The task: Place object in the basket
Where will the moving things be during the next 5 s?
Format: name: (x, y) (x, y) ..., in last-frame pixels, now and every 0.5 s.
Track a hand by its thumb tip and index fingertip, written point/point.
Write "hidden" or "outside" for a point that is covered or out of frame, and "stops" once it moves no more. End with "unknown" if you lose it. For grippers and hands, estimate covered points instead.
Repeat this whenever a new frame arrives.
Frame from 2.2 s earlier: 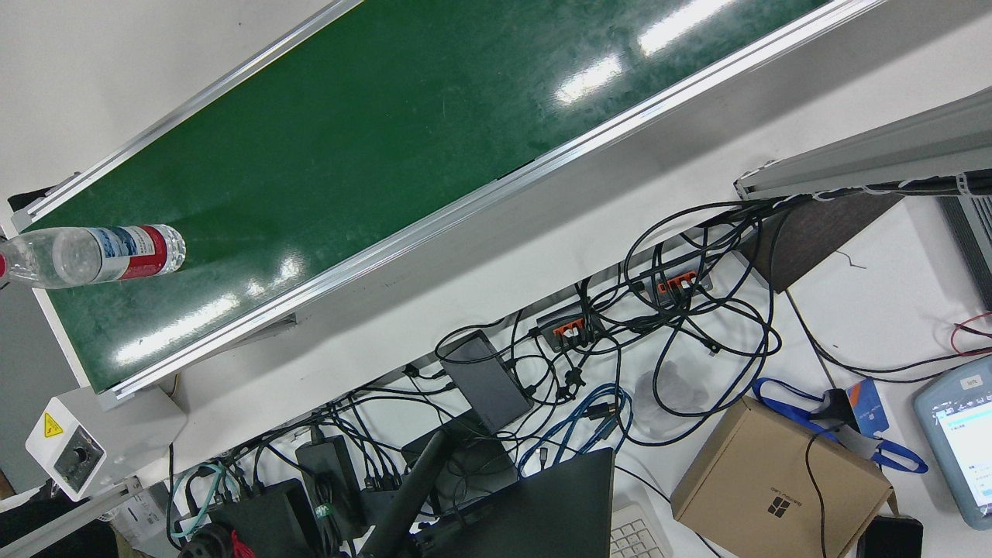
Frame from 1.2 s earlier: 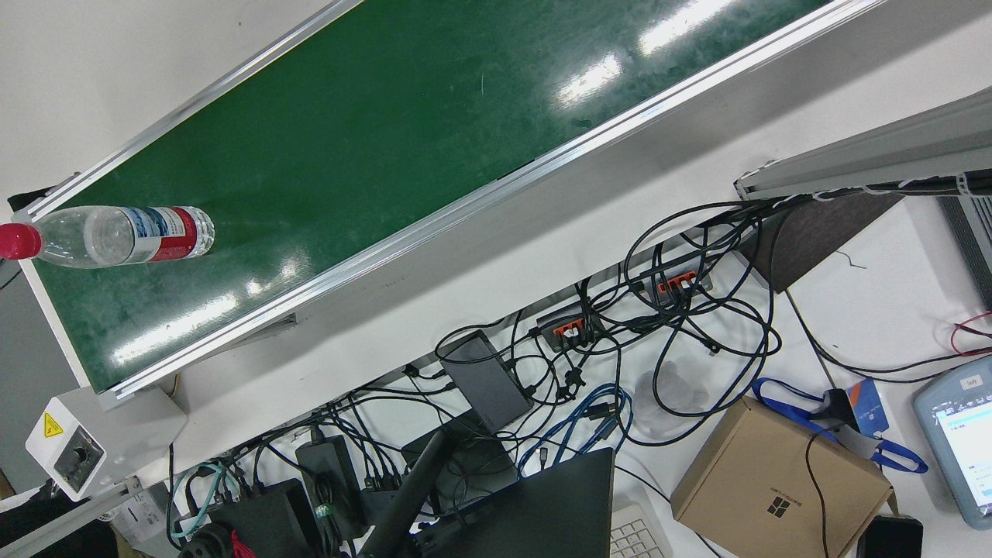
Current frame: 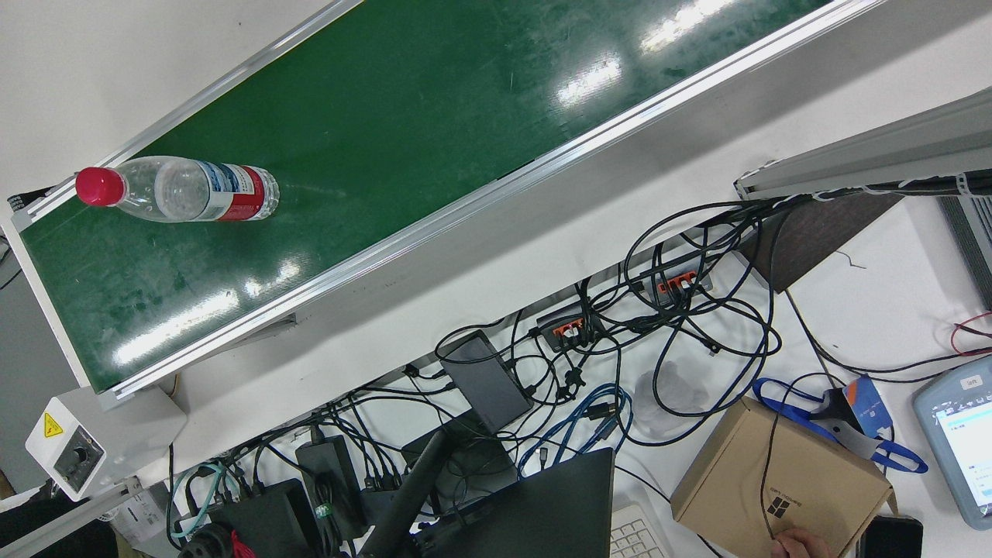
clear plastic water bottle with red cap: (184, 189) (206, 176) (228, 163) (250, 150) (288, 127) (319, 108) (343, 92) (368, 77) (400, 58) (437, 37) (453, 28)

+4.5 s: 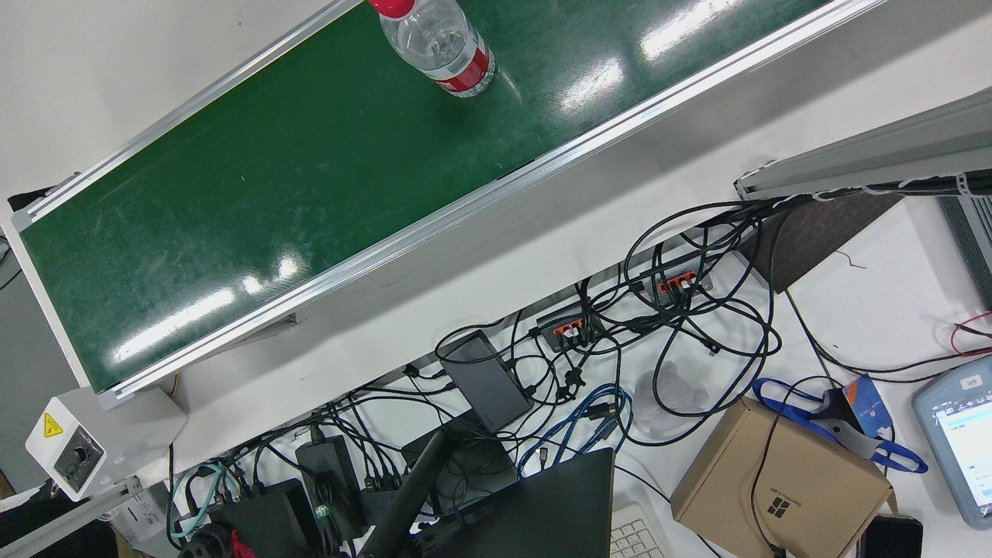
clear plastic water bottle with red cap: (436, 37) (452, 28) (476, 20) (523, 13) (571, 6) hidden hidden hidden hidden hidden hidden

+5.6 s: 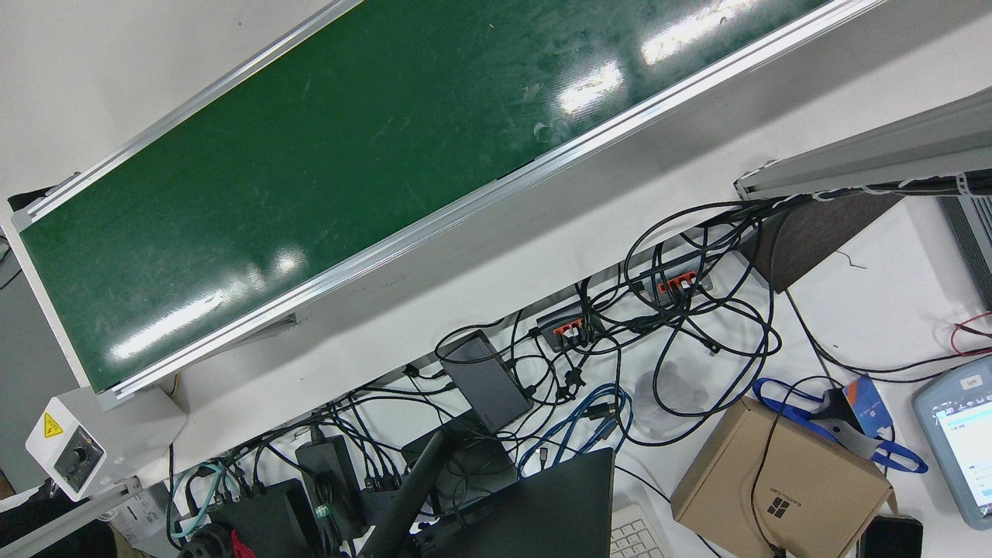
thin black cable: (766, 450) (764, 450) (772, 453) (809, 466) (822, 470) (815, 465) (808, 460) stops
human hand: outside outside (750, 552)/(761, 544) outside outside outside (735, 556)/(744, 550) (732, 556)/(741, 550) stops

